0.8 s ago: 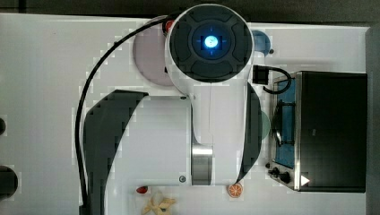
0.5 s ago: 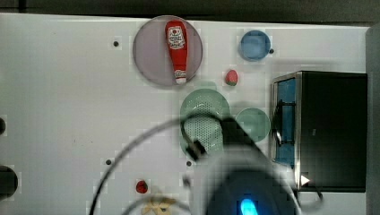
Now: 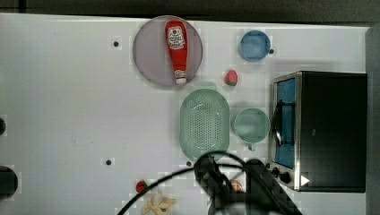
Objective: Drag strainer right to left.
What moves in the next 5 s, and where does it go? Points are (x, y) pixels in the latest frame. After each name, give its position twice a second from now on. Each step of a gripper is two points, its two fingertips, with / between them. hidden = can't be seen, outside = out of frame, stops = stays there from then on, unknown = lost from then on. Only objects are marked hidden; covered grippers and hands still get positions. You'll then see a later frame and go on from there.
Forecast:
green oval strainer: (205, 125) (205, 125) (205, 125) (205, 125) (201, 125) (192, 124) (181, 125) (161, 131) (147, 135) (129, 131) (111, 132)
gripper: (238, 204)/(209, 165) (217, 162)/(203, 134) (210, 143)/(204, 115) (202, 141)/(199, 117) (197, 144)/(194, 120) (185, 140)/(182, 116) (163, 140)/(163, 117) (140, 147)/(137, 124) (134, 148)/(131, 125) (115, 140)/(115, 116) (82, 142)/(83, 117)

